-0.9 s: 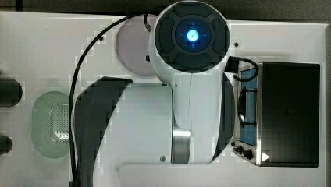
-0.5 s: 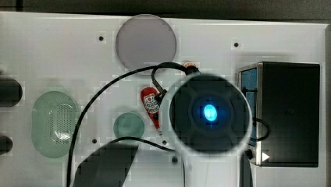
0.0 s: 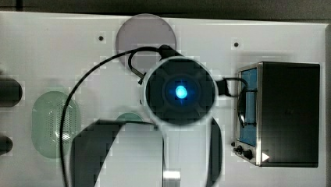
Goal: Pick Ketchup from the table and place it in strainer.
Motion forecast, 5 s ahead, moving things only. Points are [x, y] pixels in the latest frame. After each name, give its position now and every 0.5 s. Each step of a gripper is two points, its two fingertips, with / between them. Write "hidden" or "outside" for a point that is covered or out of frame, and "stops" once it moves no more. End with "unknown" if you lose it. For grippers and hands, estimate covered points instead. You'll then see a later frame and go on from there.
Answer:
red ketchup bottle: hidden hidden hidden [152, 107] hidden hidden hidden [116, 105] [57, 126] [48, 130] [65, 120]
robot gripper: [158, 97]/[191, 92] [153, 101]/[183, 94] [149, 104]/[176, 95] [145, 107]/[168, 97] [146, 108]/[162, 101] [145, 105]/[160, 98] [144, 97]/[161, 90] [108, 102]/[126, 100] [49, 122]/[66, 121] [39, 128]/[55, 127] [57, 118]/[73, 116]

